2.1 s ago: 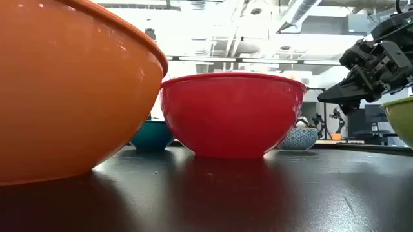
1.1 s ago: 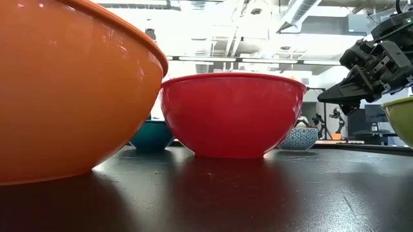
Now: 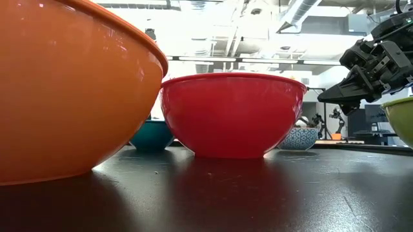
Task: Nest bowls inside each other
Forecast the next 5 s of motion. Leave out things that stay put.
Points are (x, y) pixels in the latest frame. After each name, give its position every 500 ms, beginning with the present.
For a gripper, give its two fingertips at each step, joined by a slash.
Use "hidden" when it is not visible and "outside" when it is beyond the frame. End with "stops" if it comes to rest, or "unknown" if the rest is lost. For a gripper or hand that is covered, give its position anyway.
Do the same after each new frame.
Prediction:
orange bowl: (65, 89) (65, 89) (65, 89) (65, 89) (65, 89) (65, 89) (65, 89) (65, 89) (66, 88) (68, 71) hidden
right gripper: (318, 99)/(319, 97) (318, 99)/(319, 97) (318, 99)/(319, 97) (312, 79)/(314, 78) outside outside outside (192, 65)/(149, 30) (160, 108)/(140, 91) (145, 122)/(139, 113) outside

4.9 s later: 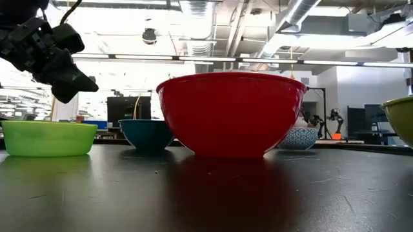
olive green bowl: (405, 121) (405, 121) (405, 121) (405, 121) (405, 121) (405, 121) (405, 121) (405, 121) (404, 117) (379, 87) (289, 6)
right gripper: outside (274, 39)/(268, 37) (274, 84)/(268, 83) (275, 117)/(268, 116) (285, 106)/(273, 102) (315, 66)/(311, 58) (407, 81)/(381, 90) (411, 115)/(381, 120) (406, 114)/(389, 118) (401, 113)/(395, 116) outside

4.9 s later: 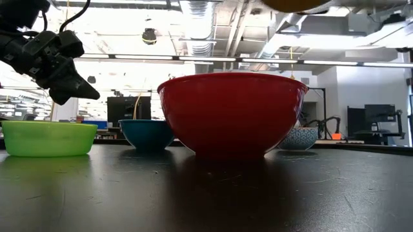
olive green bowl: (297, 1) (236, 39) (217, 76) (226, 98) hidden hidden hidden hidden hidden hidden hidden
teal bowl: (150, 134) (150, 134) (150, 134) (150, 134) (150, 134) (150, 134) (150, 134) (150, 134) (150, 133) (149, 131) (161, 76)
left gripper: (99, 95)/(99, 97) (98, 98)/(97, 100) (97, 100)/(96, 102) (96, 101)/(96, 102) (96, 101)/(96, 102) (96, 101)/(96, 102) (96, 101)/(96, 102) (95, 102)/(94, 104) (93, 105)/(92, 107) stops
right gripper: outside (263, 58)/(258, 55) (258, 80)/(254, 78) (268, 97)/(264, 95) (272, 102)/(266, 101) (272, 83)/(259, 79) (226, 60)/(211, 50) (190, 85)/(175, 76) (181, 121)/(170, 117) (175, 131)/(171, 128) (183, 83)/(180, 80)

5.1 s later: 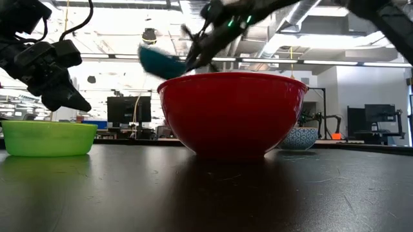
teal bowl: (164, 63) (217, 43) hidden hidden hidden hidden hidden hidden hidden hidden hidden
blue and white patterned bowl: (295, 139) (295, 139) (295, 139) (295, 139) (295, 139) (295, 139) (295, 139) (289, 124) (277, 96) (265, 68) (250, 63)
left gripper: (91, 108)/(90, 110) (91, 108)/(90, 110) (91, 108)/(90, 110) (91, 108)/(90, 110) (91, 108)/(90, 109) (92, 107)/(91, 109) (91, 107)/(91, 109) (94, 98)/(93, 100) (100, 81)/(99, 83) (105, 64)/(105, 65) (108, 59)/(107, 61)
right gripper: (185, 72)/(183, 69) (251, 48)/(247, 45) (253, 84)/(249, 82) (253, 107)/(249, 105) (257, 104)/(246, 101) (261, 74)/(252, 70) (296, 103)/(286, 101) (303, 113)/(294, 111) (293, 90)/(286, 88) (282, 67)/(278, 66) (270, 65)/(267, 64)

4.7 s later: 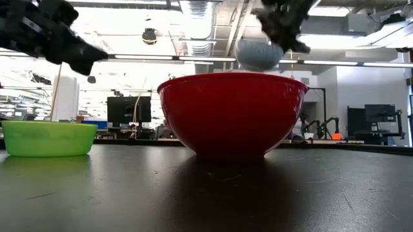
blue and white patterned bowl: (259, 55) (242, 69) hidden hidden hidden hidden hidden hidden hidden hidden hidden
left gripper: (108, 55)/(107, 57) (108, 61)/(108, 63) (105, 77)/(104, 79) (104, 83)/(103, 85) (104, 83)/(103, 85) (104, 83)/(103, 85) (104, 83)/(103, 85) (104, 83)/(103, 85) (104, 87)/(102, 89) stops
right gripper: (277, 57)/(274, 55) (263, 73)/(260, 72) (252, 98)/(248, 96) (250, 105)/(247, 104) (250, 112)/(245, 111) (250, 116)/(242, 115) (242, 92)/(230, 89) outside (8, 63)/(16, 67) (8, 101)/(35, 99) (46, 126)/(55, 121)

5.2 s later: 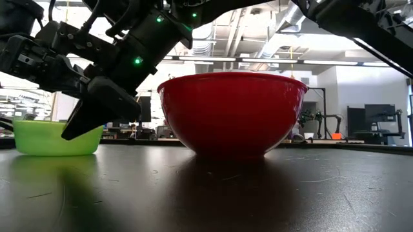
lime green bowl: (57, 138) (45, 112) (151, 28) hidden hidden hidden hidden hidden hidden hidden hidden
right gripper: (63, 137)/(65, 131) (48, 99)/(50, 96) (160, 14)/(158, 12) (193, 28)/(192, 26) (213, 58)/(213, 56) (233, 88)/(235, 86) (236, 92)/(241, 89) (237, 65)/(243, 61) (288, 14)/(292, 13) (331, 52)/(333, 50) (329, 66)/(330, 65)

